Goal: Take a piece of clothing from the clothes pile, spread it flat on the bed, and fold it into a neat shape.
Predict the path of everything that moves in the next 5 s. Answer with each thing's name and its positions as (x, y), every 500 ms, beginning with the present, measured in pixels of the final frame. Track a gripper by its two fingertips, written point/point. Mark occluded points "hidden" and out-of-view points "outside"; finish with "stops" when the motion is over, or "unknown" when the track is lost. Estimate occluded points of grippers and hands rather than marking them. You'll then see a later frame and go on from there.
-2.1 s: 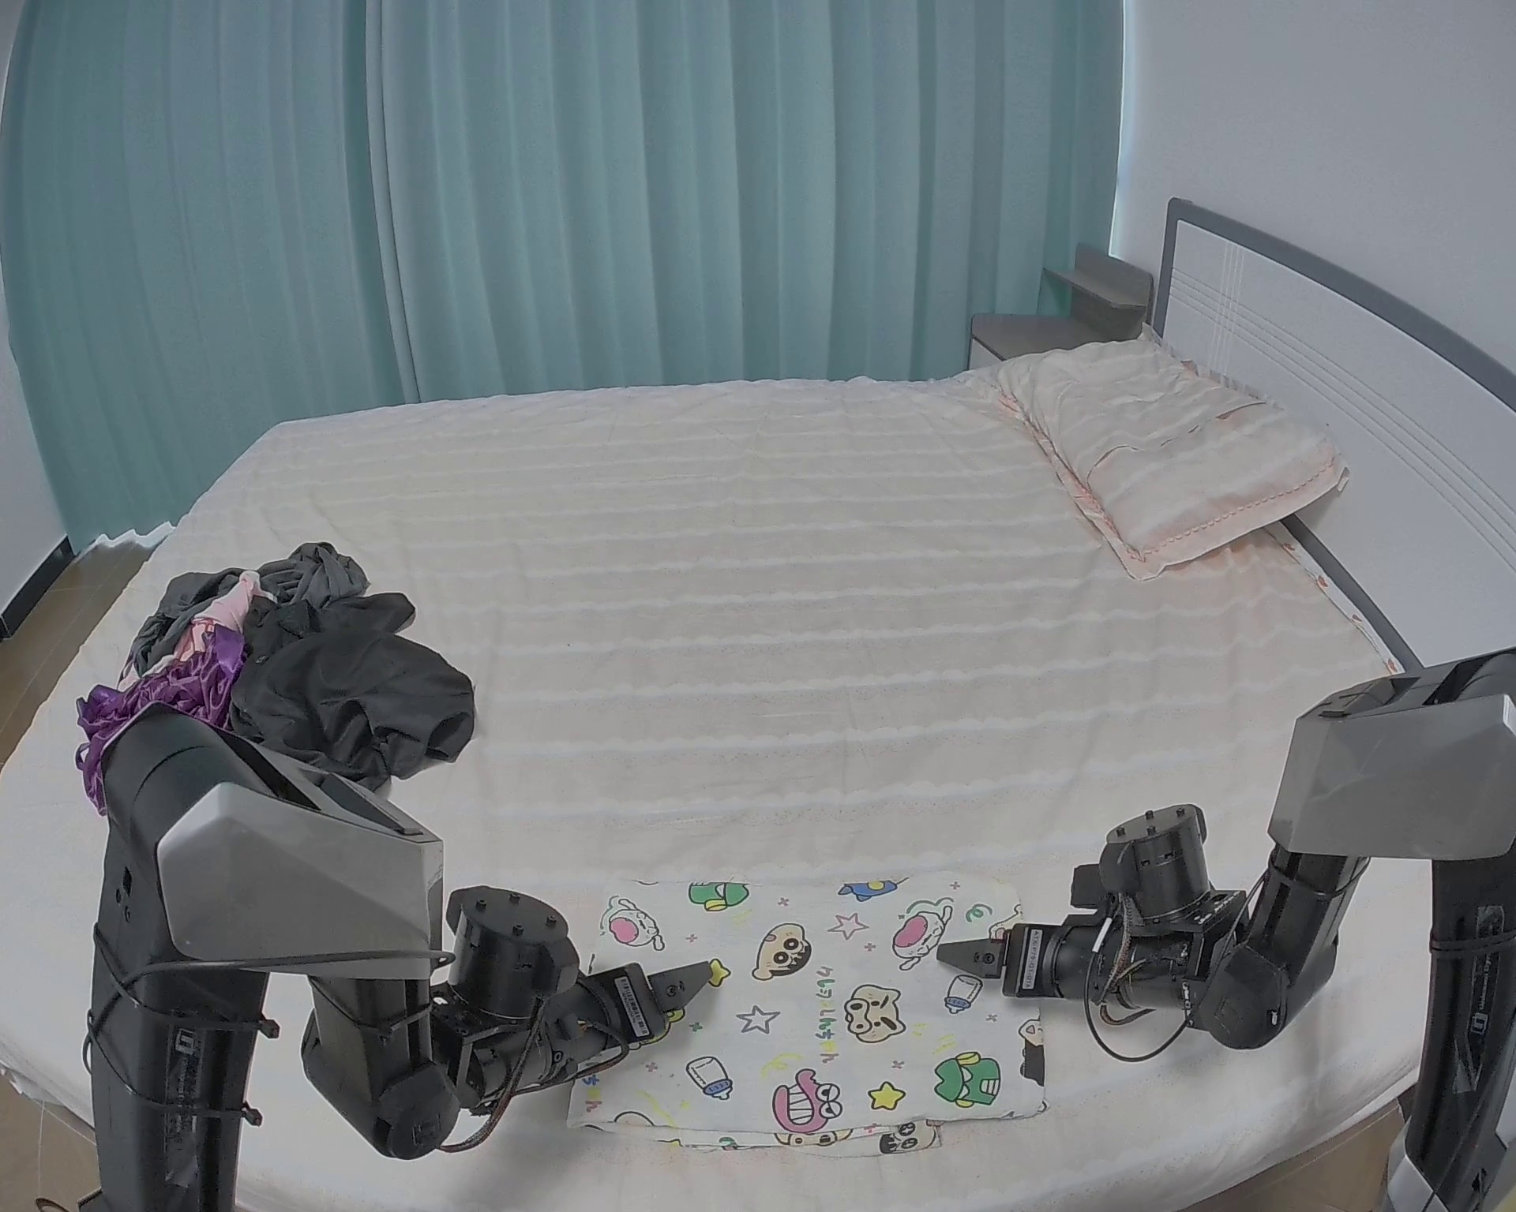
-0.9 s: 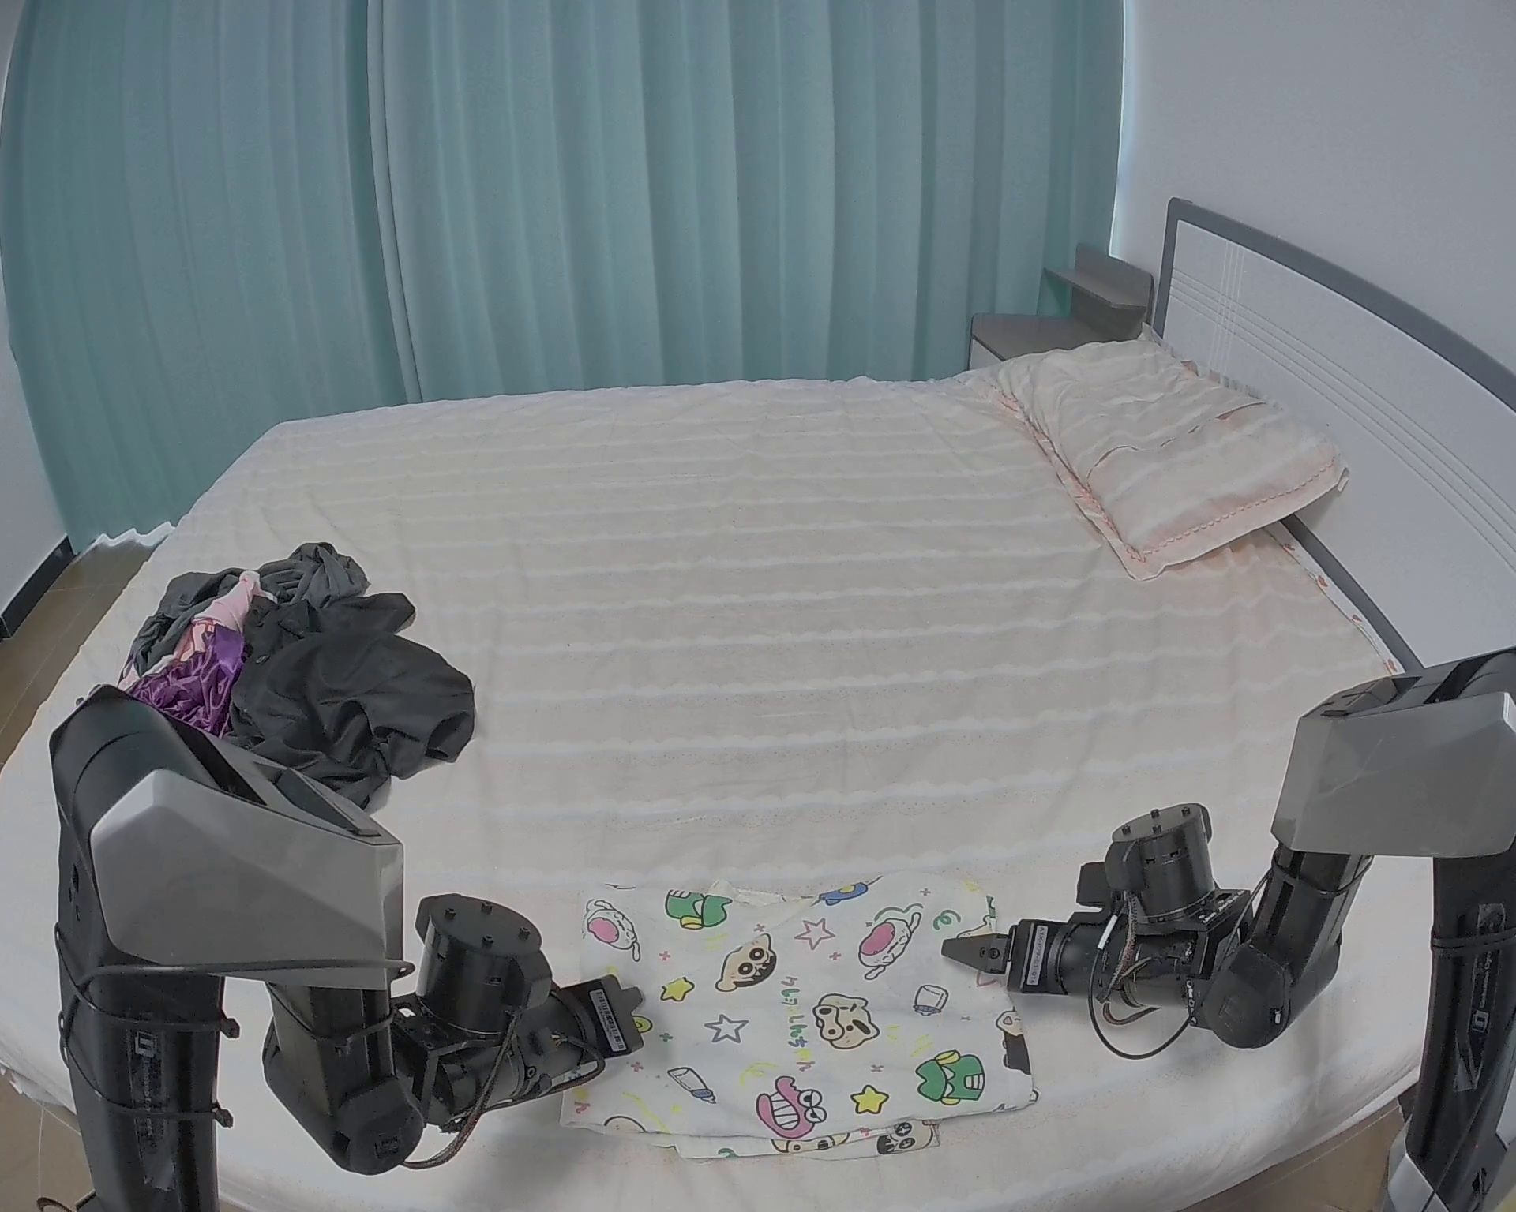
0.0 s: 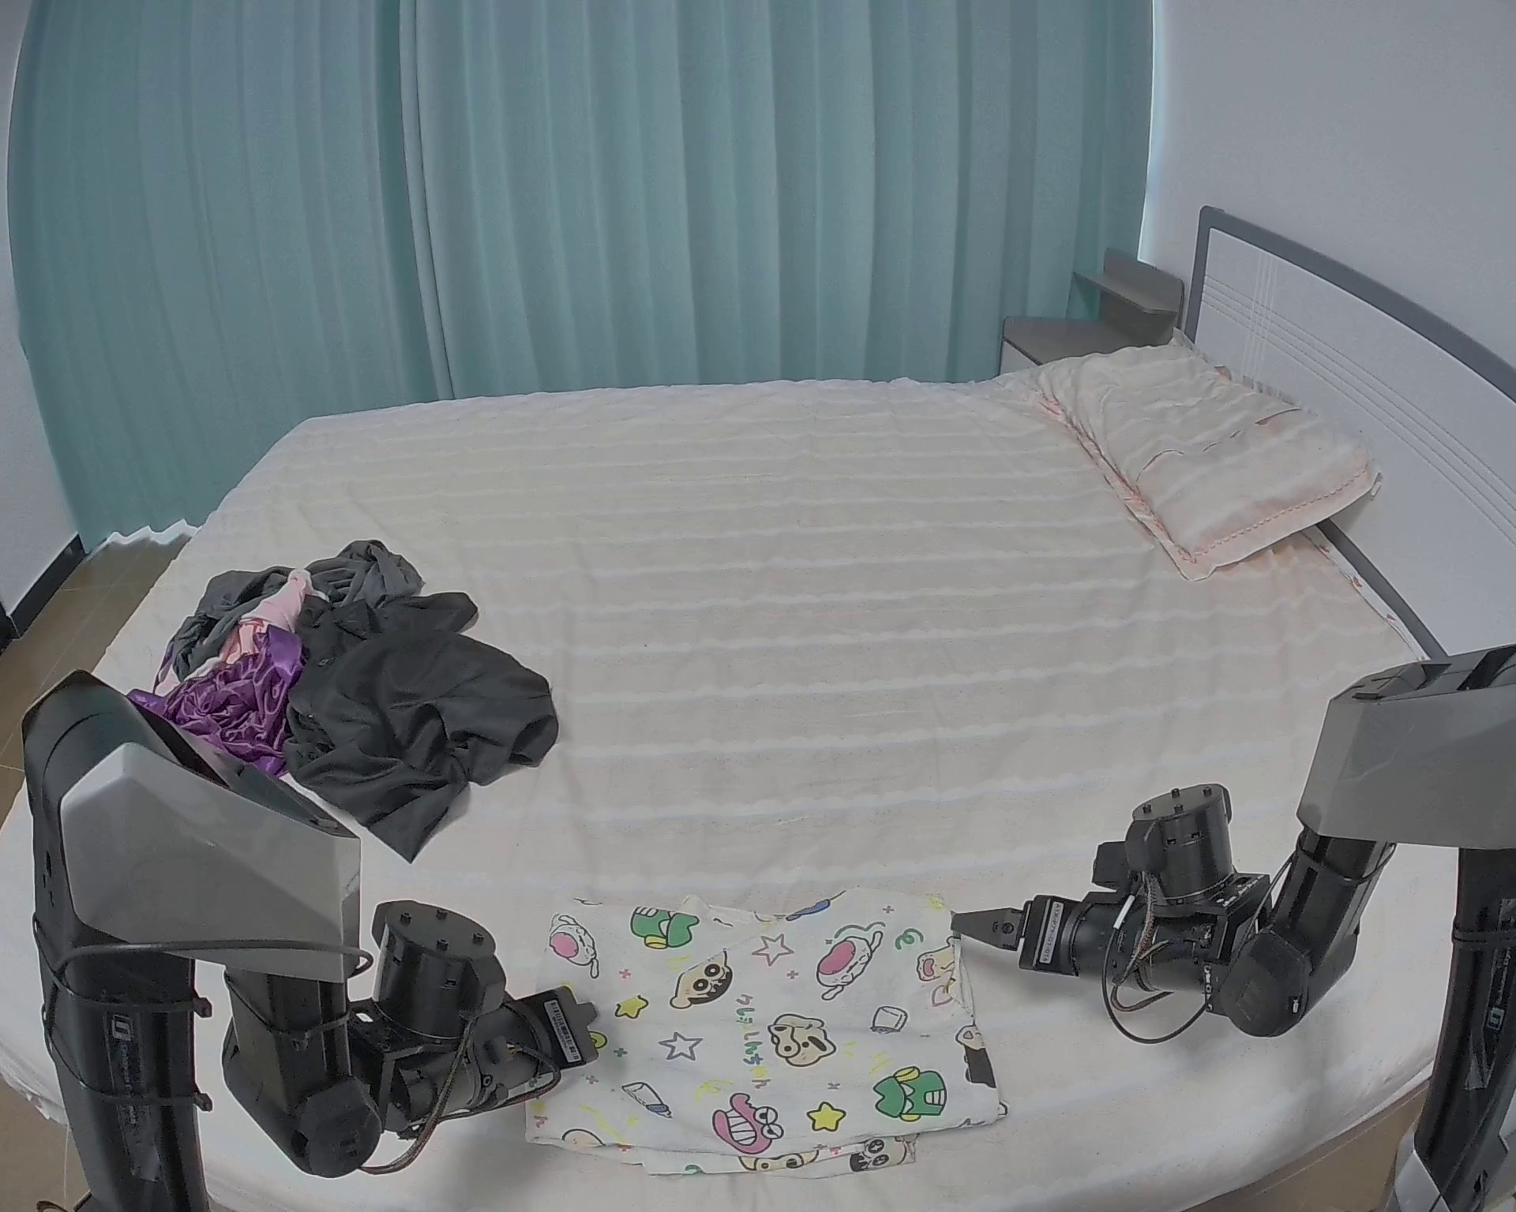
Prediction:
white cartoon-print garment: (760, 1032) (746, 1037) (746, 1037) (746, 1039) (746, 1038) (745, 1023) (745, 1004) (746, 989) (749, 989) stops
robot's left gripper: (578, 1011)/(587, 1009) (562, 1011)/(571, 1008) (562, 1013)/(570, 1010) (563, 1015)/(572, 1012) (535, 1020)/(625, 986) (517, 1019)/(593, 971) (510, 1021)/(584, 971) (512, 1012)/(586, 962) (510, 1008)/(583, 957) stops
robot's right gripper: (958, 920)/(1042, 937) (958, 917)/(1043, 934) (958, 917)/(1043, 934) (958, 918)/(1043, 935) (944, 975)/(1029, 981) (929, 1073)/(1017, 1051) (918, 1093)/(1005, 1065) (897, 1043)/(977, 1022) (956, 1047)/(960, 1045) (973, 1064)/(1005, 1050) (932, 955)/(1017, 940)

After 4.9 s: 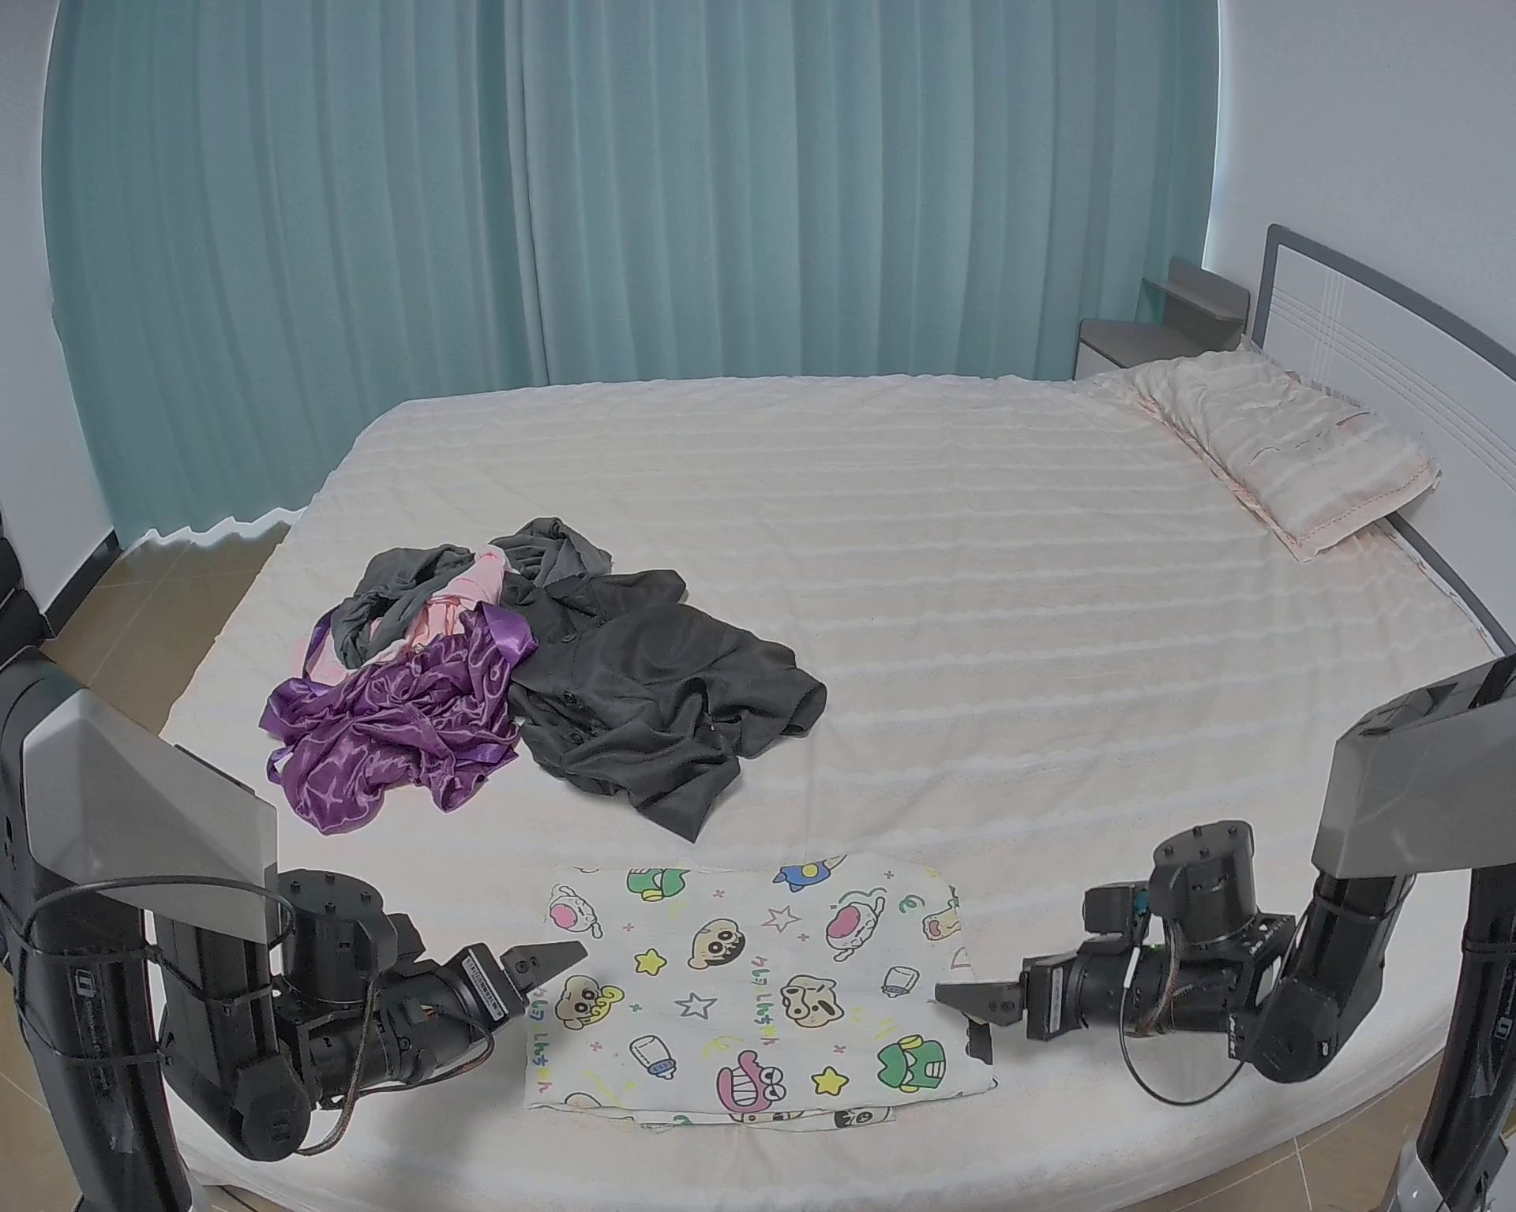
robot's left gripper: (507, 1003)/(579, 951) (507, 999)/(578, 947) (506, 1000)/(578, 947) (506, 1001)/(578, 948) (505, 1001)/(577, 949) (505, 1001)/(577, 948) (478, 947)/(548, 892) (329, 841)/(402, 791) (126, 857)/(205, 850) outside/(14, 924) outside/(30, 950)
robot's right gripper: (942, 988)/(1027, 964) (890, 896)/(975, 908) (880, 904)/(964, 909) (949, 889)/(951, 889) (988, 891)/(990, 891) (974, 884)/(1006, 886) (1011, 808)/(1103, 828) (1233, 764)/(1315, 783) (1414, 847)/(1479, 829) (1441, 1035)/outside (1449, 1002)/outside

